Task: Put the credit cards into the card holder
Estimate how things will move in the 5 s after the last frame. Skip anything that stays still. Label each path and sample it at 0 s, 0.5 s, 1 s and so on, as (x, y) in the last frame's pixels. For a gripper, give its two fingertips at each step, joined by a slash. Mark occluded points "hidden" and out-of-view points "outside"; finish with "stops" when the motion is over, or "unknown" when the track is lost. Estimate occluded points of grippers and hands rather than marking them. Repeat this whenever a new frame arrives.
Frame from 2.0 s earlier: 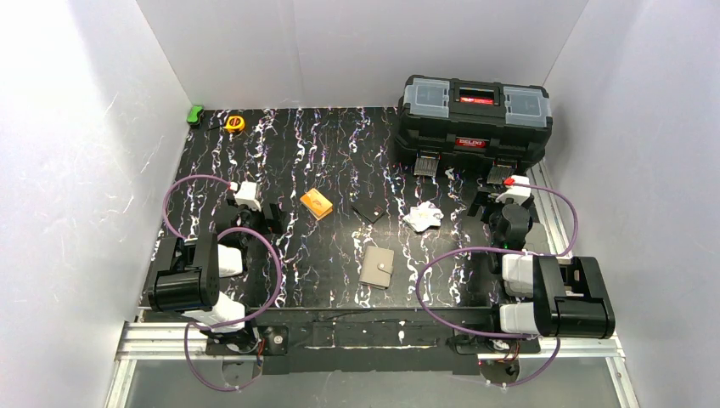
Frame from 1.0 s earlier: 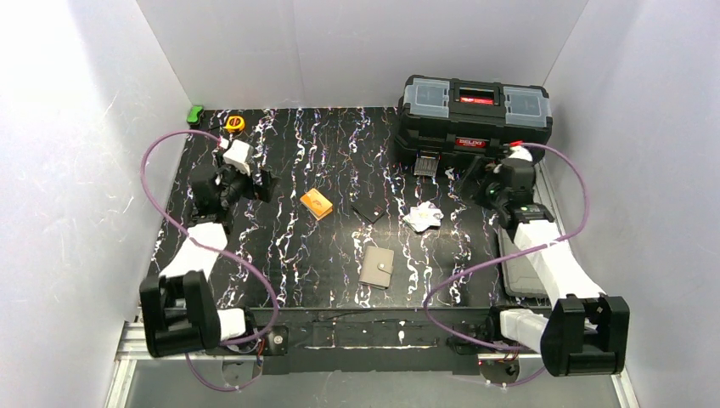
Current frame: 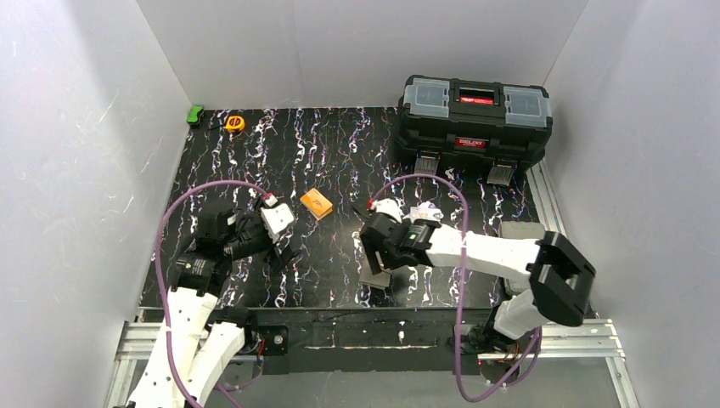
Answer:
grey card holder: (377, 267) (377, 267) (376, 268) (368, 270) (361, 267) (360, 267) (361, 266) (366, 264) (370, 262) stops
robot's left gripper: (287, 220)/(302, 250) (296, 228)/(304, 261) (308, 236)/(308, 269) (325, 247)/(318, 278) (340, 260)/(329, 285) (348, 255)/(338, 278) (339, 239)/(334, 261) (333, 243)/(329, 265) (332, 246)/(328, 268) stops
robot's right gripper: (376, 265)/(404, 255) (369, 268)/(391, 259) (370, 270)/(388, 262) (374, 269)/(376, 268) (369, 262)/(369, 262) (365, 254)/(378, 248) (357, 268)/(378, 256) (367, 266)/(383, 258) (374, 260)/(392, 252) (374, 262)/(390, 255) (385, 256)/(398, 252)

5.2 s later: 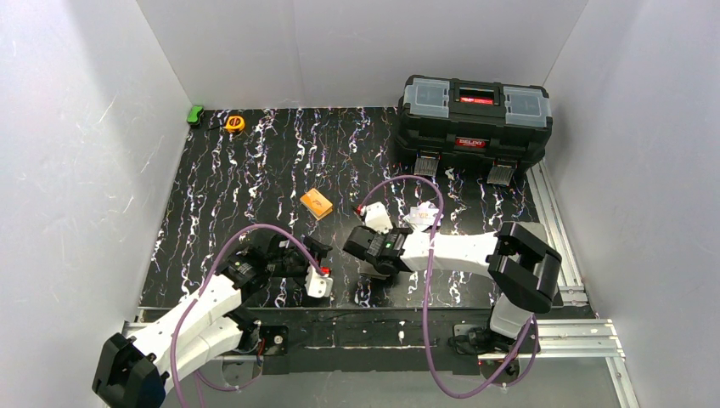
robot's left gripper: (333, 251)/(328, 271) (332, 253)/(327, 272) (334, 252)/(328, 270) (337, 244)/(333, 263) (343, 251)/(337, 269) (357, 248)/(350, 266) (380, 247)/(374, 264) (386, 261)/(378, 277) (390, 270)/(377, 284) (390, 274)/(376, 284) (382, 273)/(375, 278)
robot's right gripper: (385, 256)/(398, 252) (393, 252)/(399, 250) (398, 249)/(398, 249) (374, 241)/(374, 241) (387, 252)/(387, 252) (413, 262)/(413, 262) (405, 253)/(405, 253) (399, 254)/(399, 254) (396, 254)/(396, 254) stops

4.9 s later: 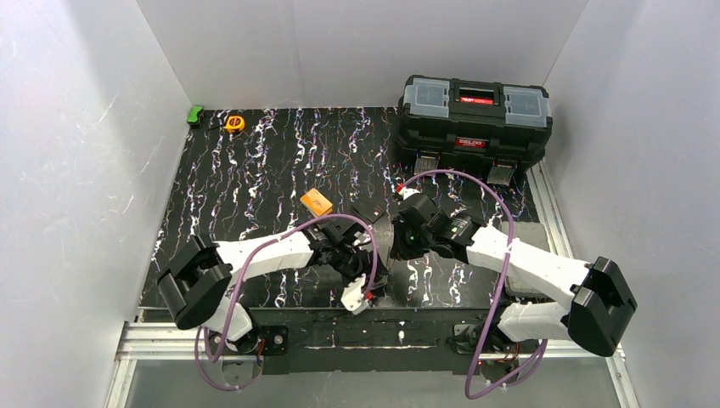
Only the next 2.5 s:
robot's left gripper: (387, 276)/(374, 284) (373, 270)/(368, 274) (366, 264)/(362, 269) (359, 264)/(355, 270) (363, 266)/(358, 274) (370, 269)/(367, 276)
robot's right gripper: (392, 254)/(392, 254) (393, 254)/(393, 254) (398, 262)/(398, 262) (405, 270)/(405, 270) stops

